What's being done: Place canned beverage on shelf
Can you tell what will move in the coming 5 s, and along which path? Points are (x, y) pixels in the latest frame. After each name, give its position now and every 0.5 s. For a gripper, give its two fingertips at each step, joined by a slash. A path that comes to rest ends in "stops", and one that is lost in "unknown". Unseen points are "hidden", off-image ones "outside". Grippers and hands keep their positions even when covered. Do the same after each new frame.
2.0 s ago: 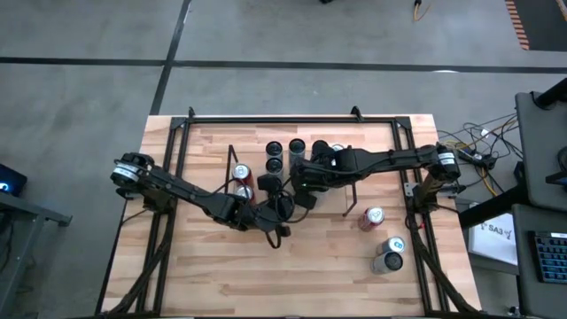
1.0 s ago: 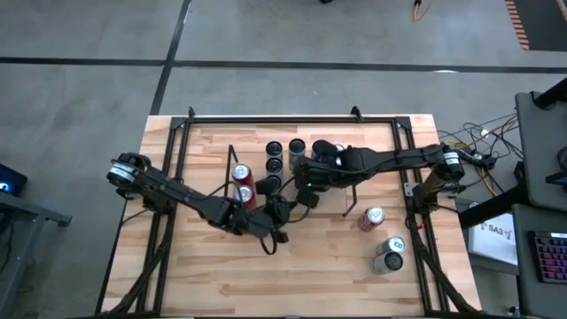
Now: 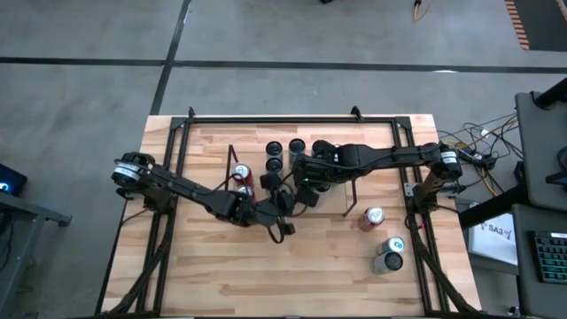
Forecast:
robot's left gripper: (301, 195)/(301, 195) (298, 194)/(298, 194) (300, 199)/(300, 199) (301, 196)/(301, 196) (297, 195)/(297, 195) (296, 194)/(296, 194) (294, 193)/(294, 193) (292, 204)/(292, 204) (269, 191)/(269, 191) (242, 182)/(242, 182) (231, 175)/(231, 175)
robot's right gripper: (304, 174)/(304, 174) (302, 178)/(302, 178) (303, 171)/(303, 171) (303, 176)/(303, 176) (304, 178)/(304, 178) (307, 180)/(307, 180) (307, 180)/(307, 180) (302, 175)/(302, 175) (293, 166)/(293, 166) (291, 149)/(291, 149) (292, 146)/(292, 146)

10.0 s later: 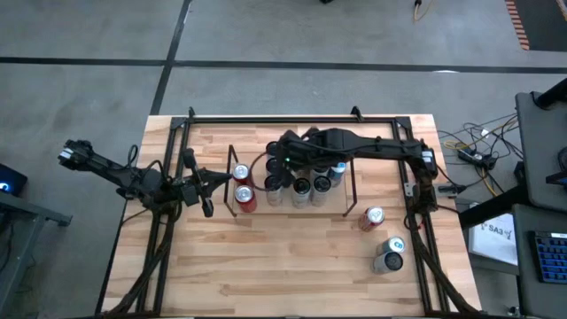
silver can with black lid: (301, 192) hidden hidden hidden hidden hidden hidden hidden hidden (301, 174) (301, 174)
robot's left gripper: (232, 176)/(232, 176) (232, 176)/(232, 176) (232, 176)/(232, 176) (232, 176)/(232, 176) (232, 176)/(232, 176) (232, 176)/(232, 176) (232, 176)/(232, 176) (232, 176)/(232, 176) (231, 174)/(231, 174) (243, 202)/(243, 202) (260, 241)/(260, 241)
robot's right gripper: (288, 155)/(288, 155) (293, 193)/(293, 193) (303, 201)/(303, 200) (303, 195)/(303, 195) (301, 188)/(301, 188) (295, 185)/(295, 185) (296, 179)/(296, 179) (296, 173)/(296, 173) (294, 181)/(294, 181) (307, 205)/(307, 205) (341, 262)/(341, 262)

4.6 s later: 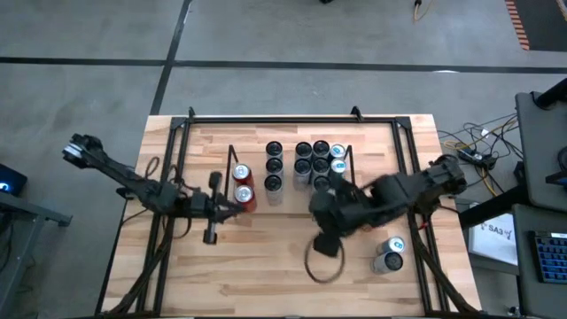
silver can with black lid: (387, 262) (387, 262) (387, 262) (387, 262) (387, 262) (387, 262) (387, 262) (387, 262) (387, 262) (381, 261) (361, 260)
robot's left gripper: (246, 209)/(246, 209) (265, 251)/(265, 251) (286, 277)/(286, 277) (292, 279)/(292, 279) (291, 274)/(291, 274) (291, 261)/(291, 261) (291, 255)/(291, 255) stops
robot's right gripper: (312, 215)/(312, 215) (349, 271)/(349, 271) (389, 288)/(389, 288) (388, 286)/(388, 286) (386, 288)/(391, 280) (378, 282)/(393, 265) (388, 263)/(405, 249) (386, 266)/(402, 252) (384, 267)/(401, 254) (380, 270)/(395, 258) (366, 265)/(377, 253)

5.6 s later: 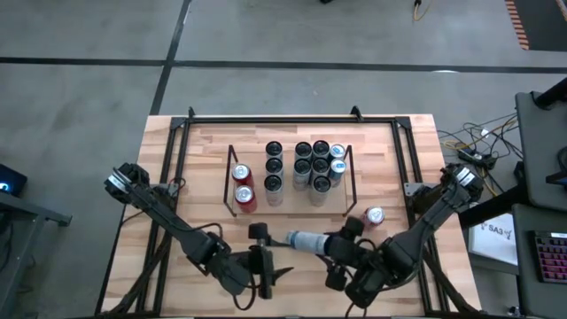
silver can with black lid: (309, 242) (300, 237) (300, 233) (299, 229) (294, 228) (288, 227) (282, 226) (283, 223) (296, 213) (310, 200) (300, 205)
robot's left gripper: (292, 247)/(293, 266) (292, 225)/(297, 250) (296, 227)/(300, 247) (294, 217)/(299, 233) (275, 200)/(281, 217) (269, 200)/(276, 219) (283, 211)/(291, 230) (281, 208)/(291, 230) (278, 207)/(289, 229) (249, 182)/(263, 202) (232, 175)/(243, 197)
robot's right gripper: (317, 252)/(324, 235) (308, 248)/(315, 231) (305, 247)/(311, 230) (300, 244)/(309, 220) (313, 230)/(321, 205) (295, 236)/(307, 213) (268, 238)/(278, 212) (268, 230)/(275, 212) (280, 218)/(287, 200) (299, 204)/(309, 190) (287, 204)/(298, 194)

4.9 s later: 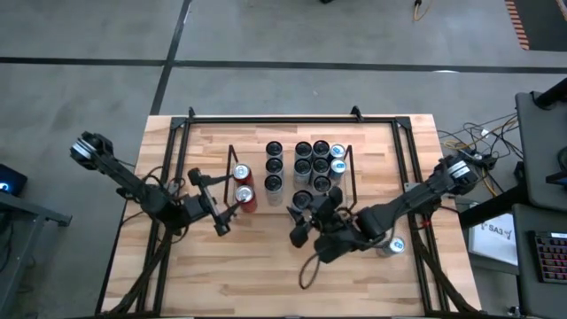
robot's right gripper: (289, 206)/(300, 195) (285, 207)/(297, 198) (285, 205)/(297, 197) (286, 204)/(297, 196) (287, 200)/(299, 192) (288, 198)/(300, 190) (290, 197)/(302, 190) stops

